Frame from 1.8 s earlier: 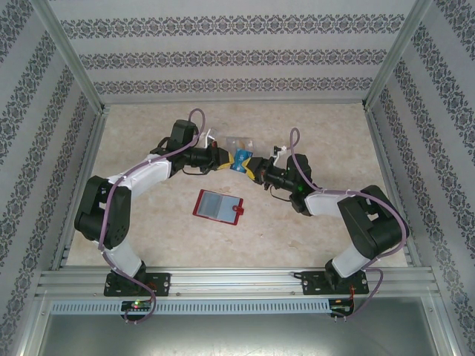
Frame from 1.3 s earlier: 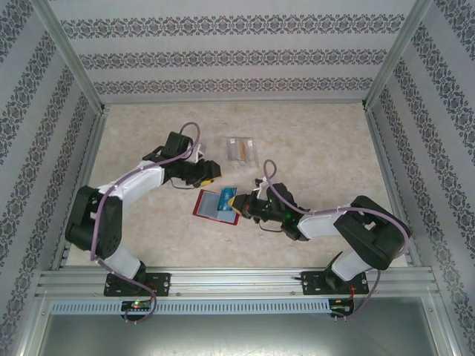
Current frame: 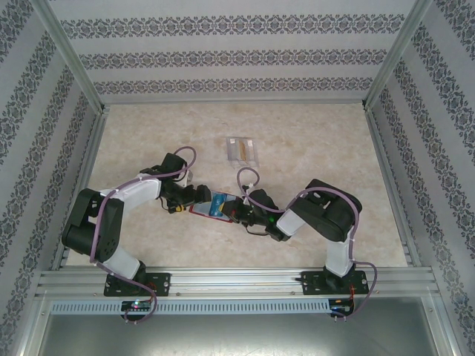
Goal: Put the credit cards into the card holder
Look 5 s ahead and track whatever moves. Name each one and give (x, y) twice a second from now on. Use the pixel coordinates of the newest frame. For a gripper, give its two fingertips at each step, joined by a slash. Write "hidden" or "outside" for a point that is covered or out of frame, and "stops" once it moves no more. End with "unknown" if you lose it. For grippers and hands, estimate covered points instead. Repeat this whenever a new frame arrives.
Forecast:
robot's right gripper: (220, 209)/(220, 209) (221, 207)/(221, 207) (225, 208)/(225, 208) (223, 206)/(223, 206) (226, 206)/(226, 206) (229, 205)/(229, 205) (227, 205)/(227, 205) (229, 201)/(229, 201) (229, 203)/(229, 203) (227, 202)/(227, 202) (222, 203)/(222, 203)

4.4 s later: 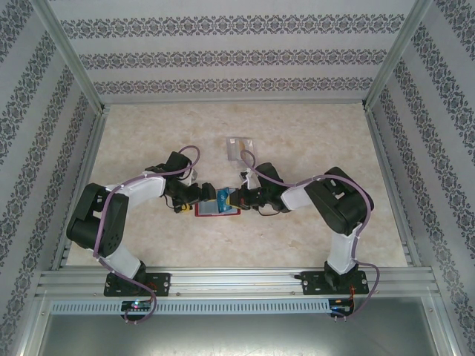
blue credit card: (224, 200) (220, 200) (217, 200) (213, 201) (209, 202) (207, 202) (206, 202) (205, 202) (206, 202) (204, 202) (201, 202)
robot's left gripper: (192, 208)/(213, 200) (192, 208)/(213, 200) (193, 208)/(213, 199) (193, 208)/(213, 199) (192, 208)/(212, 197) (185, 205)/(202, 192) (186, 206)/(201, 191) stops
robot's right gripper: (227, 203)/(227, 203) (223, 202)/(223, 202) (220, 203)/(220, 203) (216, 204)/(216, 204) (212, 204)/(212, 205) (215, 204)/(218, 206) (216, 207)/(216, 207) (212, 206)/(217, 207) (211, 202)/(218, 203) (211, 201)/(214, 202) (207, 202)/(211, 202)

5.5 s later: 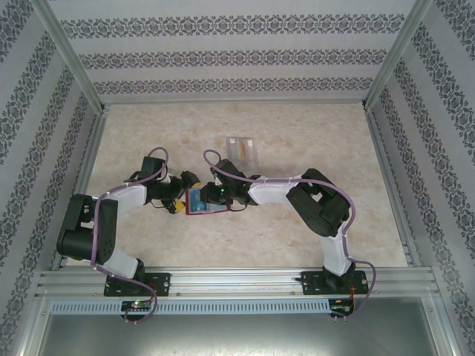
robot's left gripper: (188, 205)/(201, 187) (188, 204)/(201, 186) (187, 203)/(205, 189) (184, 206)/(203, 193) (184, 206)/(202, 195) (185, 207)/(194, 200) (187, 204)/(195, 199) (198, 196)/(206, 190) (207, 194)/(217, 187) (204, 192)/(217, 185) (212, 187)/(224, 185)
robot's right gripper: (202, 198)/(206, 198) (202, 199)/(208, 200) (219, 193)/(229, 193) (225, 196)/(238, 195) (229, 196)/(239, 195) (238, 197)/(239, 197) (232, 198)/(232, 198) (224, 198)/(224, 198) (221, 199)/(222, 199) (224, 196)/(229, 196) (241, 186)/(250, 188)

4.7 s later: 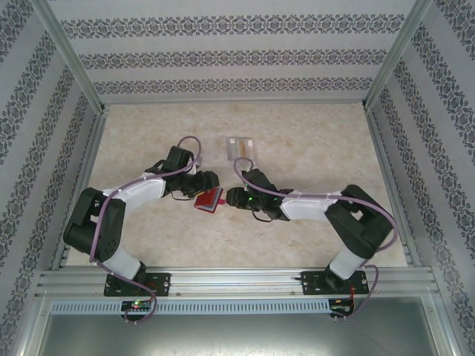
robot's left gripper: (206, 190)/(219, 185) (212, 194)/(222, 192) (220, 196)/(226, 195) (218, 194)/(226, 194) (219, 197)/(224, 197) (223, 198)/(224, 198) (223, 195)/(223, 195) (219, 195)/(219, 195) (217, 194)/(218, 194) (217, 196)/(217, 196) (217, 202)/(218, 202)
robot's right gripper: (229, 196)/(236, 198) (245, 185)/(254, 187) (248, 186)/(258, 189) (246, 190)/(256, 192) (244, 189)/(254, 191) (244, 189)/(255, 191) (232, 189)/(241, 192) (223, 188)/(230, 193) (225, 191)/(225, 191) (227, 188)/(227, 188) (228, 193)/(228, 193)

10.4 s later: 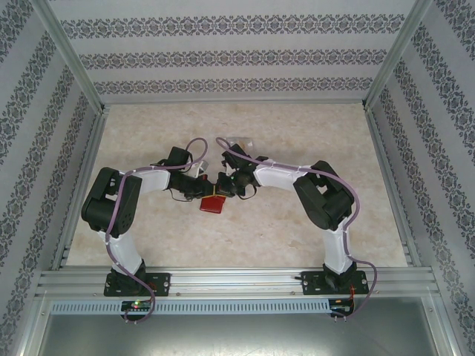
robot's left gripper: (215, 194)/(215, 194) (215, 195)/(215, 195) (219, 197)/(219, 197) (218, 197)/(219, 197) (218, 197)/(218, 197) (216, 200)/(216, 200) (215, 200)/(216, 200) (213, 197)/(219, 196) (189, 184)/(201, 180) (163, 189)/(179, 181) (162, 193)/(178, 184)
robot's right gripper: (218, 195)/(218, 195) (219, 194)/(219, 194) (223, 198)/(223, 198) (222, 196)/(222, 196) (220, 198)/(220, 198) (220, 200)/(220, 200) (227, 196)/(227, 196) (225, 200)/(226, 200) (216, 197)/(217, 197) stops

